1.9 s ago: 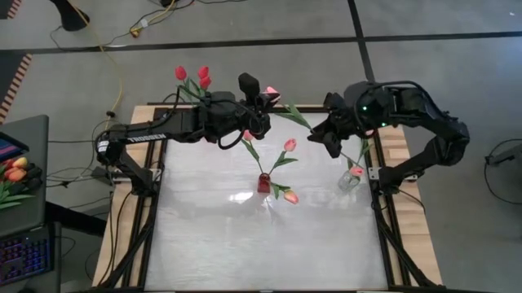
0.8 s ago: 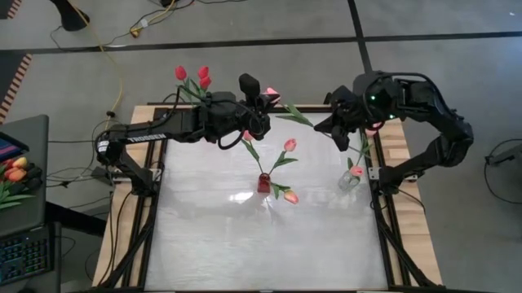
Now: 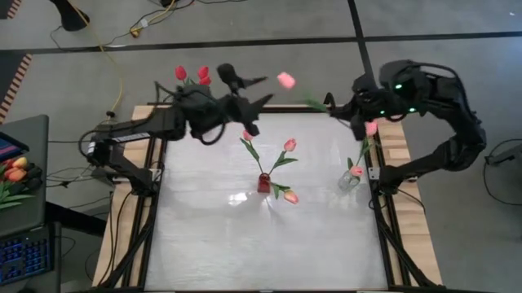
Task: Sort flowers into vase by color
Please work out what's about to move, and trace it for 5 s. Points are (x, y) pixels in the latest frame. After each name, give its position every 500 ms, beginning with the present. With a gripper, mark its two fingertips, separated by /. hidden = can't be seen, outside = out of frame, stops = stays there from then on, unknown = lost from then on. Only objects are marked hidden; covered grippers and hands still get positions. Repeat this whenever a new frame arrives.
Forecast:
pink tulip: (322, 107) (377, 79) (406, 98) (394, 96) (372, 89) (354, 87) (341, 91) (337, 91) (337, 90) (337, 92) (338, 99)
robot's left gripper: (268, 79)/(273, 94) (239, 74)/(244, 90) (264, 91)/(265, 104) (319, 98)/(318, 112) (335, 106)/(335, 120) (334, 109)/(333, 123) (332, 118)/(330, 131) (331, 118)/(330, 127) (330, 120)/(330, 121) (324, 121)/(324, 121) (322, 124)/(322, 124)
robot's right gripper: (330, 116)/(330, 116) (377, 95)/(377, 95) (391, 115)/(391, 115) (377, 114)/(377, 113) (357, 108)/(357, 108) (337, 106)/(337, 106) (333, 106)/(333, 106) (329, 107)/(329, 107) (329, 108)/(329, 105) (333, 118)/(331, 107) (325, 124)/(324, 109)

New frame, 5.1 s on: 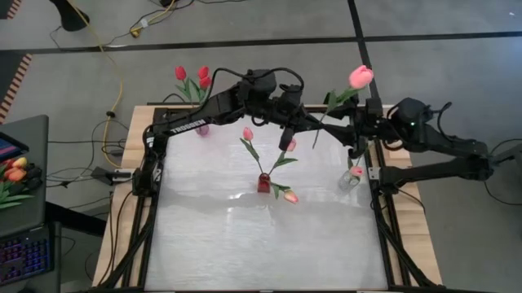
pink tulip: (338, 101) (338, 103) (338, 102) (356, 101) (373, 101) (389, 100) (394, 104) (392, 116) (393, 126) (385, 133) (376, 146)
robot's left gripper: (322, 126)/(322, 126) (320, 126)/(320, 126) (320, 127)/(320, 127) (319, 123)/(319, 128) (306, 110)/(306, 122) (298, 93)/(299, 106) (287, 86)/(288, 100) (284, 89)/(285, 100) (272, 95)/(272, 96) (252, 93)/(252, 93) (254, 100)/(254, 101)
robot's right gripper: (322, 125)/(321, 110) (318, 125)/(318, 113) (317, 120)/(317, 118) (320, 118)/(320, 117) (349, 115)/(349, 115) (365, 116)/(365, 115) (378, 119)/(378, 119) (377, 135)/(377, 134) (372, 144)/(372, 143) (371, 144)/(371, 143) (368, 153)/(368, 152)

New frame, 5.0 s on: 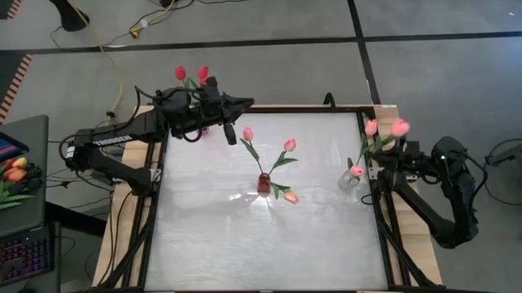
pink tulip: (376, 146) (374, 148) (371, 144) (369, 141) (373, 139) (387, 134) (399, 132) (405, 126) (403, 124) (397, 125) (396, 124)
robot's left gripper: (254, 100)/(254, 101) (254, 101)/(254, 101) (254, 101)/(254, 101) (255, 107)/(255, 107) (255, 106)/(255, 107) (255, 107)/(255, 107) (259, 114)/(259, 115) (261, 119)/(261, 119) (261, 123)/(262, 124) (261, 124)/(262, 124) (260, 118)/(260, 118)
robot's right gripper: (368, 153)/(368, 152) (365, 154)/(366, 153) (366, 147)/(366, 146) (358, 149)/(358, 148) (359, 147)/(359, 147) (370, 140)/(370, 139) (384, 136)/(384, 136) (391, 128)/(391, 128) (386, 132)/(386, 132) (386, 128)/(386, 127) (382, 134)/(382, 134)

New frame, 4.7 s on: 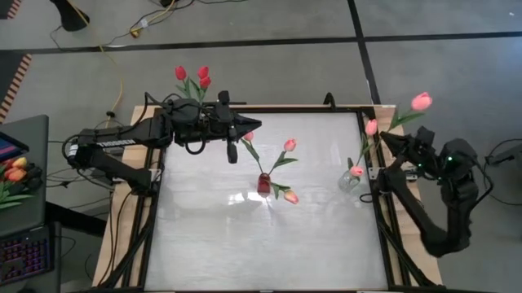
pink tulip: (393, 125) (398, 122) (386, 129) (374, 136) (367, 138) (365, 137) (361, 136) (357, 138) (352, 145) stops
robot's left gripper: (262, 123)/(262, 124) (259, 113)/(259, 114) (259, 111)/(259, 111) (259, 112)/(259, 113) stops
robot's right gripper: (379, 132)/(380, 131) (382, 133)/(382, 132) (370, 140)/(370, 139) (359, 146)/(359, 145) (353, 149)/(353, 149) (357, 143)/(357, 143) (351, 146)/(352, 145) (349, 147)/(349, 147) (347, 154)/(348, 154) (348, 158)/(348, 157) (348, 164)/(349, 162)

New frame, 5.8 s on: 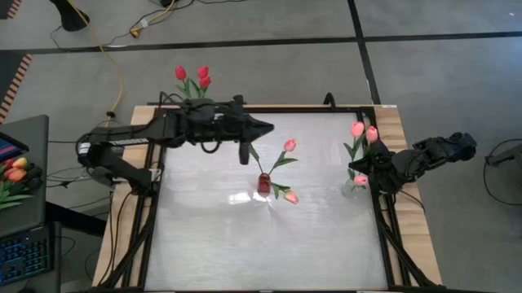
pink tulip: (353, 153) (353, 153) (353, 153) (353, 155) (352, 157) (352, 159) stops
robot's left gripper: (272, 127)/(272, 128) (304, 117)/(307, 126) (340, 129)/(341, 138) (344, 124)/(346, 133) (343, 117)/(348, 125) (344, 120)/(348, 128) (344, 122)/(348, 131) (344, 124)/(347, 133) (331, 114)/(334, 124) (299, 106)/(302, 117) (289, 118)/(291, 126)
robot's right gripper: (348, 167)/(349, 165) (348, 167)/(349, 165) (348, 167)/(349, 165) (348, 166)/(349, 165) (348, 166)/(349, 165) (348, 169)/(349, 165) (350, 174)/(351, 166) (364, 170)/(364, 163) (378, 160)/(376, 153) (388, 149)/(384, 141) (398, 142)/(396, 139)

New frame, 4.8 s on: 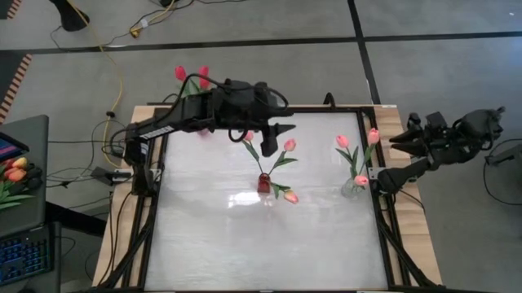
pink tulip with short stem: (357, 181) (357, 181) (357, 181) (357, 181) (357, 181) (357, 181) (357, 181) (357, 181) (358, 179) (358, 178) (355, 170)
robot's left gripper: (292, 114)/(295, 124) (277, 122)/(277, 124) (248, 122)/(248, 122) (243, 118)/(243, 118) (244, 124)/(244, 124) (247, 132)/(247, 132) stops
robot's right gripper: (390, 148)/(388, 142) (384, 156)/(384, 155) (379, 157)/(379, 157) (371, 173)/(371, 173) (359, 177)/(359, 177) (366, 177)/(366, 177) (362, 186)/(362, 186) (364, 201)/(364, 201) (355, 204)/(355, 203) (348, 200)/(348, 200) (343, 186)/(343, 186)

